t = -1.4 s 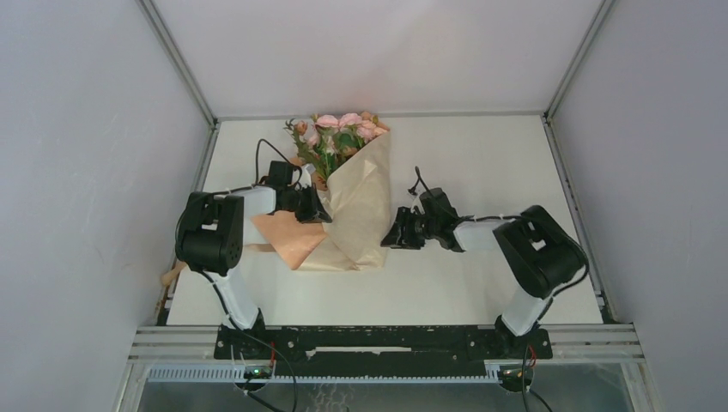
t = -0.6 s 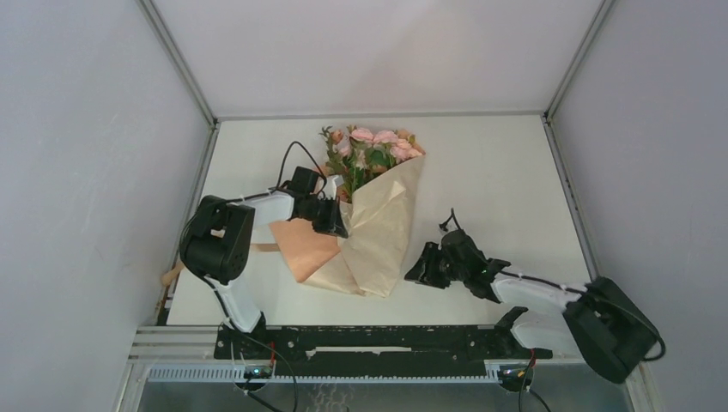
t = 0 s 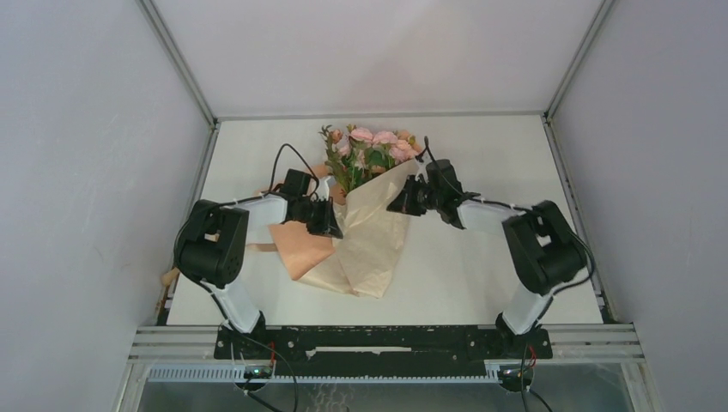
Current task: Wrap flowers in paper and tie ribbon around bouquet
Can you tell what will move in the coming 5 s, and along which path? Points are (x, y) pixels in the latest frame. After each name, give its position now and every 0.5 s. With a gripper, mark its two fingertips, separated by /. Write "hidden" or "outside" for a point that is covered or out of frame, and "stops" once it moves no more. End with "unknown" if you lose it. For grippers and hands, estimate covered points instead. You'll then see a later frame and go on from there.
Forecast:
beige and orange wrapping paper: (346, 230) (345, 229) (344, 228) (344, 228) (344, 228) (344, 228) (345, 227) (349, 224) (360, 221) (371, 219) (373, 219)
robot's left gripper: (341, 236)/(341, 236) (341, 237)/(341, 237) (341, 236)/(341, 236) (306, 225)/(324, 222) (264, 240)/(284, 229) (285, 239)/(299, 229) (296, 234)/(303, 229) (306, 228)/(308, 228) (344, 226)/(344, 226) (365, 222)/(365, 222) (369, 230)/(369, 230)
robot's right gripper: (390, 207)/(390, 207) (418, 166)/(418, 166) (354, 241)/(354, 241) (354, 257)/(354, 257) (354, 256)/(354, 256) (356, 255)/(356, 255) (356, 254)/(356, 254) (356, 254)/(356, 254) (357, 255)/(357, 255) (360, 252)/(360, 252) (374, 234)/(374, 234)

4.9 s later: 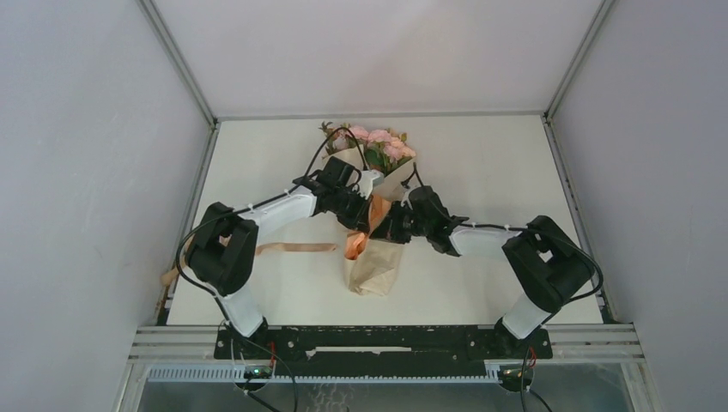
robot's left gripper: (369, 230)/(369, 230) (377, 226)/(377, 226) (384, 239)/(384, 239) (383, 243)/(383, 243) (388, 247)/(388, 247) (390, 251)/(390, 251) (389, 250)/(389, 250) (389, 250)/(389, 250) (388, 251)/(388, 251) (387, 246)/(390, 255) (387, 268)/(387, 286)
robot's right gripper: (371, 235)/(371, 235) (365, 235)/(365, 235) (369, 231)/(369, 231) (406, 211)/(408, 212) (398, 227)/(401, 228) (395, 228)/(398, 231) (416, 183)/(428, 185) (388, 179)/(407, 175) (376, 201)/(392, 195) (403, 196)/(403, 196) (413, 191)/(413, 191)

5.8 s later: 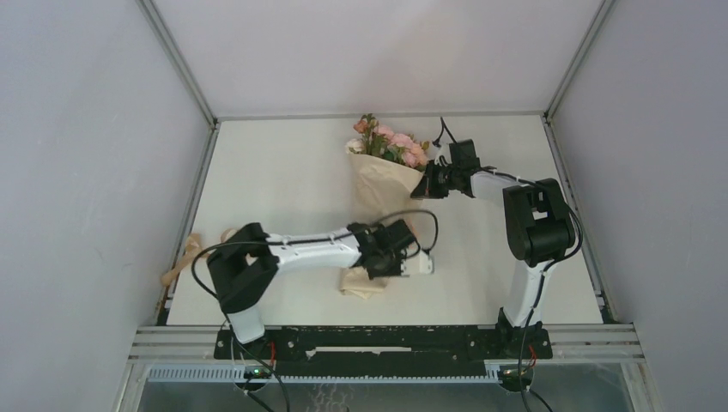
pink flower bunch: (386, 172) (390, 170) (391, 170) (391, 170) (391, 170) (391, 170) (391, 171) (392, 171) (392, 161) (389, 155) (386, 158)
beige and orange wrapping paper: (382, 219) (389, 214) (390, 213) (390, 213) (390, 213) (389, 215) (388, 216) (389, 216) (386, 203) (380, 192) (380, 191)
peach ribbon: (245, 249) (245, 249) (245, 249) (245, 249) (245, 249) (245, 249) (245, 249) (252, 247) (275, 267) (294, 289) (320, 268)
robot's left gripper: (383, 264)/(383, 272) (387, 267)/(387, 274) (388, 265)/(388, 272) (388, 265)/(388, 272) (387, 262)/(387, 273) (314, 208)/(322, 237) (268, 224)/(274, 250) (273, 242)/(273, 242) (345, 307)/(345, 307) (415, 288)/(415, 288) (443, 200)/(440, 212)
robot's right gripper: (413, 194)/(413, 194) (430, 188)/(437, 190) (412, 183)/(436, 184) (403, 201)/(420, 212) (402, 216)/(402, 216) (403, 216)/(403, 216) (406, 215)/(406, 215) (407, 216)/(407, 216) (404, 193)/(404, 193) (399, 187)/(399, 187) (395, 183)/(395, 183)

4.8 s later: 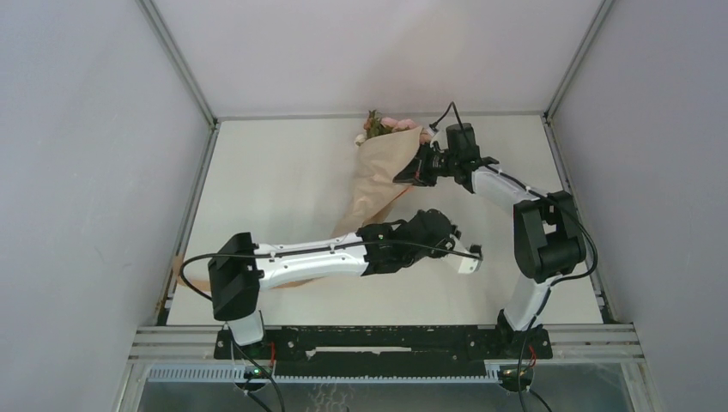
pink flower bunch: (386, 156) (386, 162) (384, 166) (382, 168) (382, 168) (382, 170) (382, 173) stops
beige and orange wrapping paper: (378, 187) (384, 200) (380, 213) (379, 216) (379, 216) (379, 219) (379, 222) stops
peach ribbon: (315, 273) (332, 257) (337, 256) (337, 256) (337, 256) (338, 256) (340, 256) (339, 257) (338, 257) (338, 256) (347, 250)
robot's left gripper: (438, 215)/(438, 215) (430, 243)/(418, 278) (255, 202)/(282, 217) (204, 266)/(222, 290) (209, 266)/(214, 286) (211, 274)/(211, 274) (236, 227)/(236, 227) (268, 226)/(273, 248) (228, 244)/(234, 268) (219, 260)/(219, 261) (245, 231)/(245, 231)
robot's right gripper: (394, 180)/(394, 180) (396, 192)/(396, 192) (396, 202)/(396, 202) (396, 205)/(396, 205) (396, 207)/(396, 207) (397, 207)/(397, 207) (398, 214)/(398, 214) (394, 219)/(394, 219) (396, 218)/(396, 218) stops

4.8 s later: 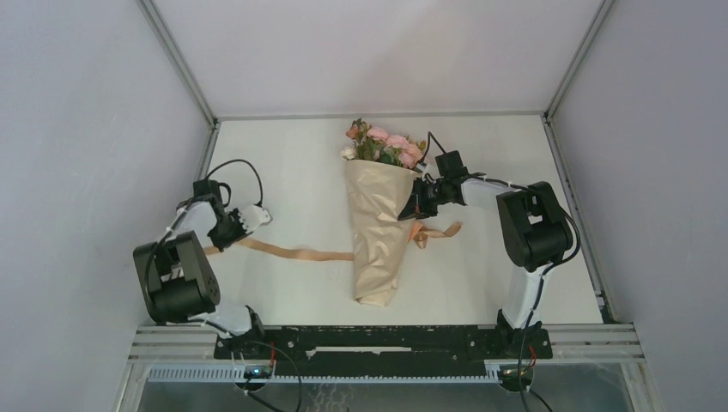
peach ribbon: (339, 255) (365, 240) (390, 233) (392, 233) (392, 233) (393, 234) (393, 235) (395, 233) (397, 240) stops
robot's left gripper: (230, 245)/(230, 245) (308, 186)/(308, 186) (381, 220)/(381, 220) (393, 228)/(393, 228) stops
robot's right gripper: (400, 218)/(400, 218) (399, 218)/(399, 218) (398, 217)/(398, 217) (404, 208)/(411, 210) (440, 210)/(456, 213) (426, 232)/(442, 228) (443, 237)/(443, 237) (453, 227)/(453, 227) (429, 242)/(429, 242) (436, 267)/(463, 266) (434, 279)/(437, 279)

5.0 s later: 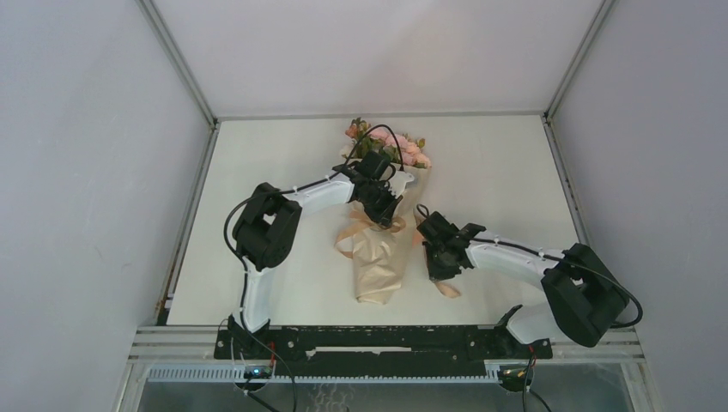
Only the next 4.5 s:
peach ribbon: (397, 244) (392, 252) (382, 236) (381, 238) (379, 237) (381, 250) stops
robot's left gripper: (390, 226)/(390, 226) (390, 222)/(390, 222) (391, 222)/(391, 222) (389, 221)/(389, 221) (367, 195)/(367, 195) (393, 258)/(393, 258) (392, 219)/(390, 238) (367, 197)/(376, 213) (380, 211)/(387, 217) (375, 226)/(383, 228)
robot's right gripper: (435, 279)/(435, 279) (424, 324)/(424, 324) (380, 256)/(380, 256) (378, 240)/(378, 240) (389, 236)/(389, 236) (385, 224)/(385, 224) (385, 227)/(385, 227) (384, 228)/(384, 228) (379, 233)/(379, 233) (378, 234)/(378, 234)

